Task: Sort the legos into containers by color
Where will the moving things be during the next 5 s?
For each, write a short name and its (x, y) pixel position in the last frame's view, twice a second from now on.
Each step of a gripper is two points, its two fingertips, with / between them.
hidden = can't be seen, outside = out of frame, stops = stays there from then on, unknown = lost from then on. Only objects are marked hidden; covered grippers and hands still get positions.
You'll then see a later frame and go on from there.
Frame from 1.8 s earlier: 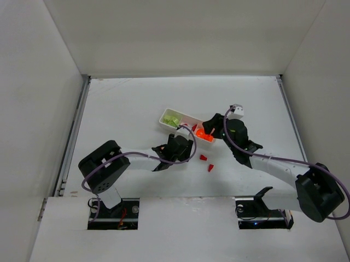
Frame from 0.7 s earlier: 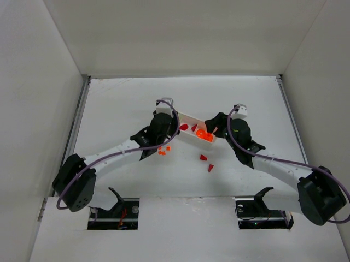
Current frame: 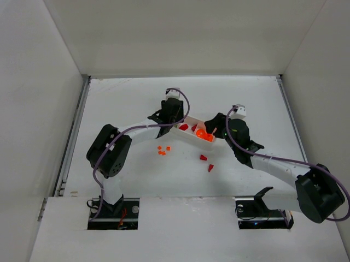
robot's left gripper: (172, 114)/(181, 114) (171, 113)/(181, 114) (167, 109)/(171, 110) (139, 140)/(145, 139) (140, 141)/(147, 139) (144, 142)/(150, 140) (153, 146)/(160, 145) (156, 145)/(163, 145) stops
robot's right gripper: (206, 122)/(216, 124) (205, 122)/(216, 124) (199, 128)/(200, 128) (168, 143)/(176, 141) (166, 147)/(173, 146) (172, 146)/(174, 146) (202, 126)/(204, 126) (197, 129)/(205, 130) (180, 152)/(188, 150) (179, 160)/(187, 159) (182, 156)/(190, 155)

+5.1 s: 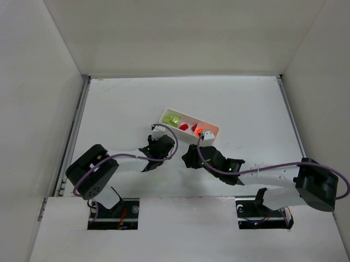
robot's left gripper: (157, 146)/(163, 146) (158, 146)/(163, 146) (160, 143)/(164, 143) (161, 134)/(166, 134) (196, 128)/(201, 129) (202, 129)/(210, 130) (177, 122)/(186, 123) (151, 138)/(161, 138) (150, 142)/(159, 141) stops
robot's right gripper: (183, 156)/(190, 155) (184, 154)/(191, 153) (185, 152)/(192, 151) (192, 149)/(200, 148) (221, 131)/(229, 134) (223, 134)/(232, 138) (201, 156)/(212, 156) (196, 155)/(206, 156) (198, 156)/(208, 156) (200, 156)/(205, 156) (187, 135)/(193, 135)

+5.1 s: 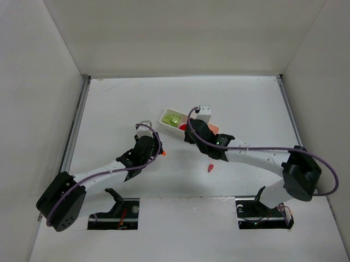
robot's left gripper: (152, 143)/(161, 142) (155, 146)/(163, 146) (158, 147)/(163, 148) (162, 152)/(167, 153) (161, 149)/(168, 149) (161, 148)/(168, 149) (165, 149)/(170, 150) (165, 151)/(172, 152) (165, 153)/(171, 154) (162, 152)/(169, 152) (164, 153)/(168, 154)
robot's right gripper: (187, 131)/(193, 131) (185, 120)/(193, 120) (186, 125)/(194, 125) (190, 137)/(198, 136) (192, 141)/(200, 141) (191, 142)/(199, 142) (191, 143)/(199, 142) (195, 140)/(205, 140) stops

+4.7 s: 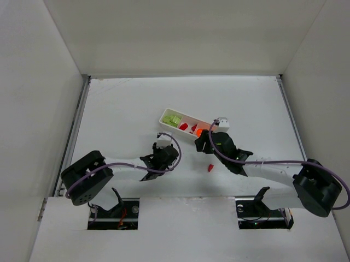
red wedge lego: (211, 168) (211, 168) (211, 168) (211, 168) (211, 168) hidden hidden hidden (189, 131) stops
robot's left gripper: (163, 154)/(169, 154) (165, 153)/(168, 153) (191, 132)/(195, 132) (200, 129)/(208, 130) (177, 128)/(187, 129) (146, 145)/(155, 144) (146, 146)/(156, 145) (152, 151)/(161, 150) (153, 150)/(162, 150) (155, 151)/(162, 151) (160, 151)/(165, 151)
robot's right gripper: (195, 141)/(206, 141) (199, 139)/(210, 140) (224, 133)/(226, 134) (226, 135)/(227, 135) (214, 148)/(217, 149) (206, 167)/(217, 168) (203, 165)/(205, 165) (193, 124)/(194, 124) (185, 123)/(191, 123) (188, 122)/(198, 122) (189, 128)/(198, 128)

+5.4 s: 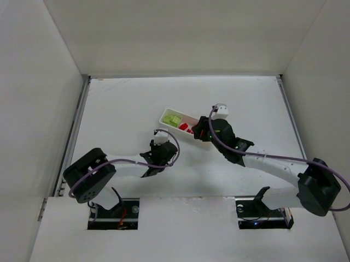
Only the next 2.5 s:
robot's left gripper: (159, 151)/(165, 151) (162, 150)/(165, 150) (166, 142)/(169, 142) (199, 124)/(203, 124) (200, 125)/(212, 127) (165, 119)/(186, 119)
robot's right gripper: (193, 128)/(202, 128) (195, 131)/(204, 131) (221, 123)/(228, 126) (238, 126)/(241, 128) (236, 125)/(240, 129) (235, 125)/(240, 129)

